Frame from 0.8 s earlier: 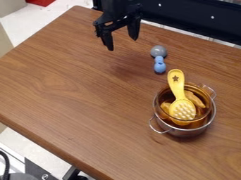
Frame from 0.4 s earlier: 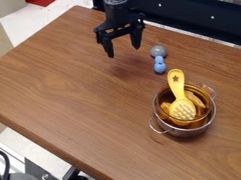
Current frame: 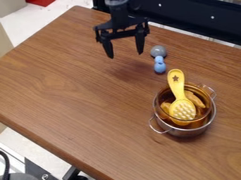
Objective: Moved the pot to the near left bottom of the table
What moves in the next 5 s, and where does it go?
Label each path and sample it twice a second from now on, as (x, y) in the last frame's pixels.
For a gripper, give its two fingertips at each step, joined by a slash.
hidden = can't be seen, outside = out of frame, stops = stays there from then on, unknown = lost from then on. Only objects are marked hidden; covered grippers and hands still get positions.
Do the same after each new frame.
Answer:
steel pot: (184, 112) (184, 112) (184, 112) (184, 112) (184, 112) (184, 112) (184, 112) (184, 112) (181, 112) (179, 117) (169, 113)
amber transparent pot: (183, 105) (183, 105) (183, 105) (183, 105) (183, 105) (184, 105) (184, 105) (183, 106) (180, 106) (177, 110) (167, 106)
yellow brush: (181, 99) (181, 99) (181, 99) (181, 99) (181, 99) (182, 99) (183, 99) (184, 99) (182, 100) (178, 101) (169, 96)
tan toy food: (183, 105) (183, 105) (183, 105) (183, 105) (183, 105) (183, 105) (182, 106) (181, 106) (178, 107) (176, 110) (168, 105)
black robot gripper: (111, 58)/(140, 54) (126, 65)/(152, 70) (137, 73)/(160, 83) (142, 80)/(163, 91) (144, 84)/(165, 96) (144, 88)/(165, 101) (143, 92)/(164, 106) (144, 97)/(163, 110) (149, 104)/(159, 110) (151, 107)/(157, 110) (143, 103)/(149, 106)

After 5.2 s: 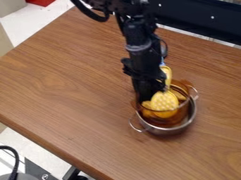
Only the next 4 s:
steel pot: (165, 110) (137, 86) (106, 68) (84, 66) (75, 74) (76, 73) (77, 74) stops
amber transparent pot: (163, 103) (135, 80) (104, 62) (81, 58) (72, 68) (73, 69) (75, 70) stops
yellow brush: (165, 94) (137, 71) (105, 53) (81, 50) (73, 60) (75, 63) (79, 64) stops
tan toy food: (163, 103) (135, 80) (104, 62) (81, 59) (73, 68) (74, 70) (76, 73) stops
black robot gripper: (139, 100)/(145, 103) (113, 78)/(118, 81) (83, 60)/(87, 63) (61, 57)/(65, 60) (53, 65)/(58, 68) (52, 65)/(60, 70) (50, 64)/(67, 70) (51, 58)/(71, 62) (52, 48)/(74, 51)

